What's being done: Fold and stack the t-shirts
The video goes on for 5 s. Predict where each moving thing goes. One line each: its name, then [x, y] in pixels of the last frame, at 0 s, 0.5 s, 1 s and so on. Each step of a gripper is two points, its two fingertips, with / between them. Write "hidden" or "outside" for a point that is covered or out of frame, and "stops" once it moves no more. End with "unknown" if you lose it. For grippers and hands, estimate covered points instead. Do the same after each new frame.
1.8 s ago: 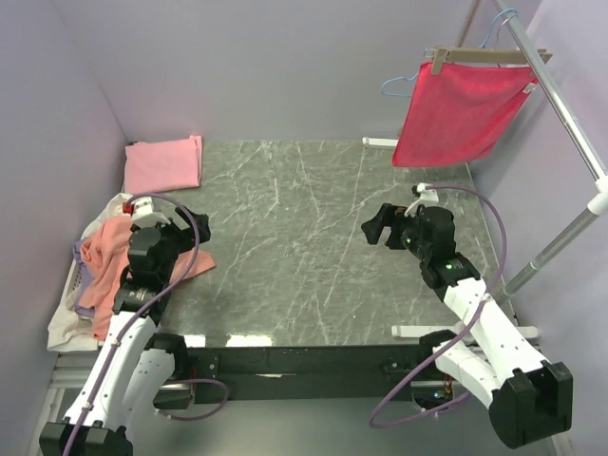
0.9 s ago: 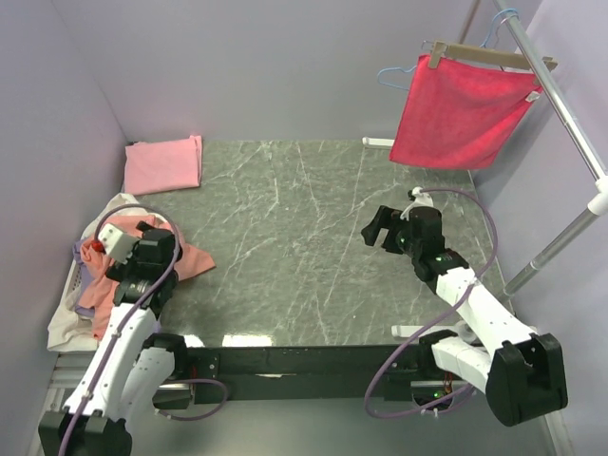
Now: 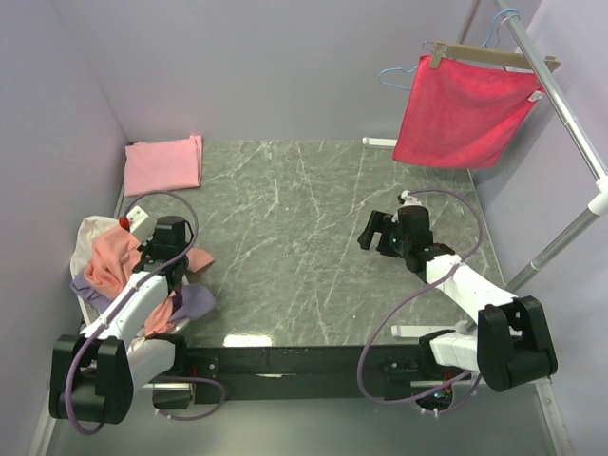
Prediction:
salmon orange t-shirt: [138, 275] [138, 275] [138, 273] [138, 272] [151, 258] [205, 233] [292, 228] [308, 240] stops
purple t-shirt: [143, 296] [143, 296] [143, 296] [143, 296] [143, 296] [142, 291] [140, 282] [139, 279] [137, 280] [129, 284] [129, 284]
robot's left gripper: [167, 245]/[168, 244] [162, 245]/[168, 239] [160, 245]/[173, 233] [173, 240]/[173, 240] [165, 205]/[165, 205] [212, 165]/[212, 165] [320, 175]/[320, 175] [241, 234]/[268, 222] [196, 262]/[223, 243] [191, 266]/[208, 239] [186, 266]/[201, 239]
robot's right gripper: [359, 238]/[385, 244] [357, 241]/[383, 246] [356, 242]/[382, 247] [355, 244]/[381, 249] [355, 243]/[381, 249] [355, 243]/[381, 249] [364, 230]/[391, 237] [381, 214]/[408, 222] [366, 227]/[393, 233] [363, 229]/[390, 234] [360, 230]/[386, 235]

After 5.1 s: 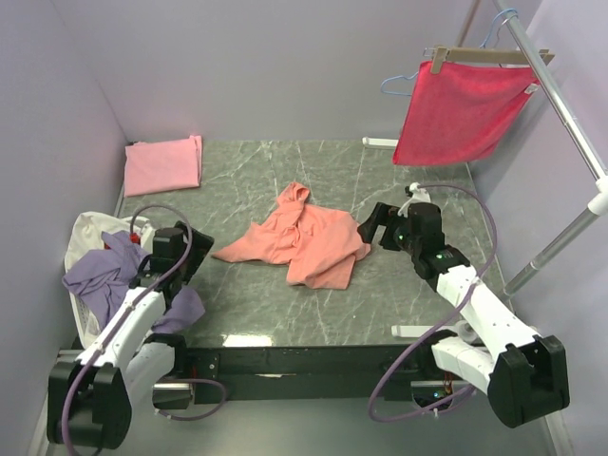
salmon orange t-shirt: [306, 241] [306, 241] [306, 241] [306, 241] [306, 241] [306, 239] [294, 219] [262, 181] [284, 229] [287, 226] [281, 209]
robot's left gripper: [194, 265]/[210, 240] [206, 287]/[221, 260] [180, 309]/[191, 276] [182, 262]/[204, 236] [217, 245]/[243, 228] [245, 240]/[246, 239] [209, 156]/[209, 156] [173, 99]/[173, 99] [206, 110]/[206, 110] [243, 118]/[243, 118] [229, 71]/[229, 71]
robot's right gripper: [359, 228]/[385, 233] [340, 222]/[366, 224] [325, 222]/[350, 221] [302, 225]/[326, 221] [280, 209]/[302, 206] [295, 214]/[295, 214] [319, 168]/[319, 168] [344, 166]/[344, 166] [349, 202]/[349, 202] [340, 182]/[340, 182] [344, 125]/[344, 125]

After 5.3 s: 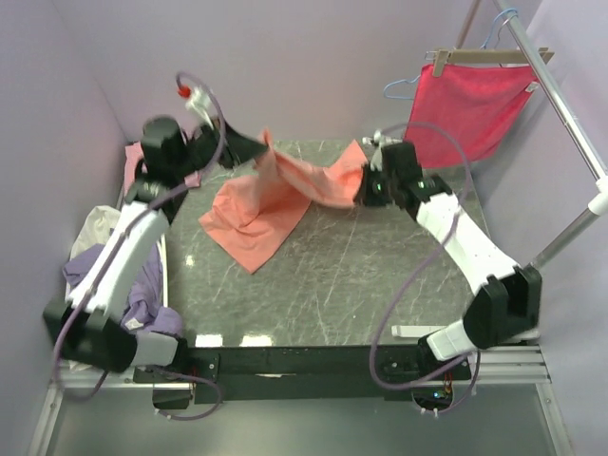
salmon orange t-shirt: [277, 198] [306, 249] [308, 251] [304, 252] [304, 252] [304, 260] [300, 280] [300, 278] stops
robot's left gripper: [267, 146]/[267, 146] [275, 285]/[287, 282] [251, 221]/[281, 212] [222, 226]/[252, 215] [229, 230]/[250, 221] [253, 227]/[253, 227] [232, 322]/[258, 306] [221, 277]/[253, 263] [194, 278]/[221, 258] [198, 277]/[218, 263] [211, 261]/[211, 261]
robot's right gripper: [355, 199]/[355, 199] [367, 254]/[387, 257] [360, 219]/[389, 227] [306, 227]/[330, 227] [302, 236]/[317, 235] [317, 261]/[320, 261] [334, 251]/[346, 250] [352, 230]/[365, 231] [358, 219]/[370, 220] [360, 220]/[373, 222] [353, 206]/[365, 208]

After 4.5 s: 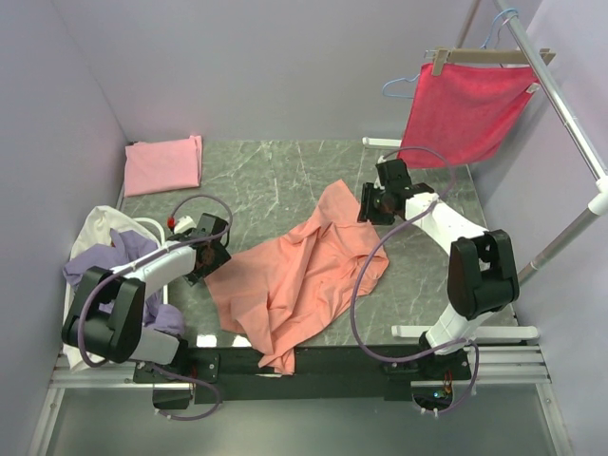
salmon orange t-shirt: [300, 278] [296, 277] [292, 275] [291, 274] [288, 264] [282, 229] [291, 235] [305, 262] [300, 271] [289, 262] [288, 257]
robot's left gripper: [197, 278]/[219, 262] [211, 261]/[211, 261] [199, 233]/[199, 233] [199, 234]/[199, 234] [195, 200]/[195, 200] [165, 167]/[165, 167] [138, 180]/[138, 180] [143, 218]/[143, 218] [189, 198]/[189, 197] [205, 165]/[205, 165] [189, 174]/[189, 174]
robot's right gripper: [359, 220]/[372, 222] [354, 207]/[367, 210] [342, 190]/[355, 194] [346, 192]/[346, 192] [360, 172]/[360, 172] [392, 148]/[392, 148] [433, 153]/[433, 153] [477, 168]/[477, 168] [368, 145]/[368, 145] [346, 142]/[346, 142] [352, 167]/[352, 167]

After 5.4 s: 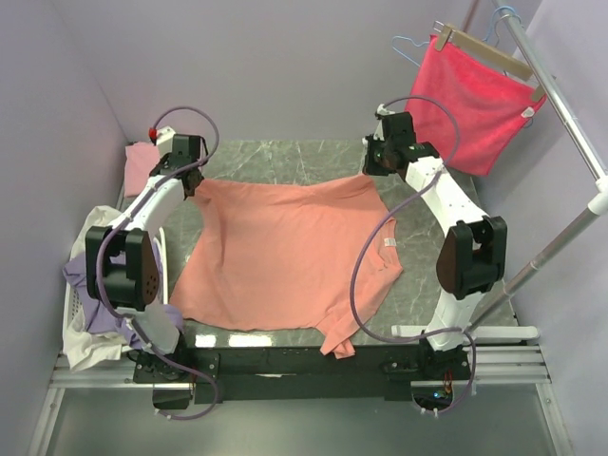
robot's left gripper: [182, 182]/[183, 182] [207, 153]/[207, 153] [205, 175]/[205, 175] [188, 182]/[188, 182] [185, 195]/[185, 195] [183, 199]/[183, 199] [187, 217]/[187, 217] [170, 223]/[192, 212] [194, 192]/[212, 182] [199, 217]/[219, 207] [194, 215]/[207, 208]
robot's right gripper: [364, 170]/[364, 170] [363, 163]/[363, 163] [361, 179]/[361, 179] [372, 215]/[372, 215] [383, 242]/[383, 242] [388, 244]/[388, 244] [391, 254]/[391, 254] [385, 251]/[403, 255] [367, 215]/[377, 217] [368, 240]/[372, 241] [368, 240]/[371, 241]

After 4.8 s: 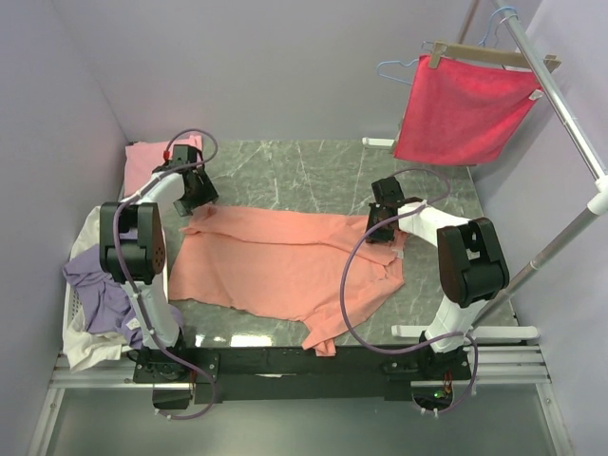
salmon orange t-shirt: [287, 265] [287, 265] [283, 266] [284, 265] [285, 264] [287, 258] [293, 253] [299, 249] stops
robot's left gripper: [192, 213]/[213, 203] [195, 217]/[198, 215] [180, 218]/[181, 217] [159, 201]/[183, 182] [208, 221]/[234, 209] [215, 222]/[239, 210] [224, 225]/[249, 215] [225, 215]/[251, 204] [229, 220]/[254, 209] [229, 220]/[255, 209] [230, 224]/[255, 214]
robot's right gripper: [368, 240]/[371, 241] [368, 240]/[371, 241] [369, 241]/[370, 241] [374, 241]/[375, 241] [364, 235]/[367, 235] [366, 227]/[369, 227] [373, 203]/[376, 204] [373, 190]/[385, 192] [357, 201]/[367, 203] [342, 199]/[352, 200] [350, 203]/[350, 203]

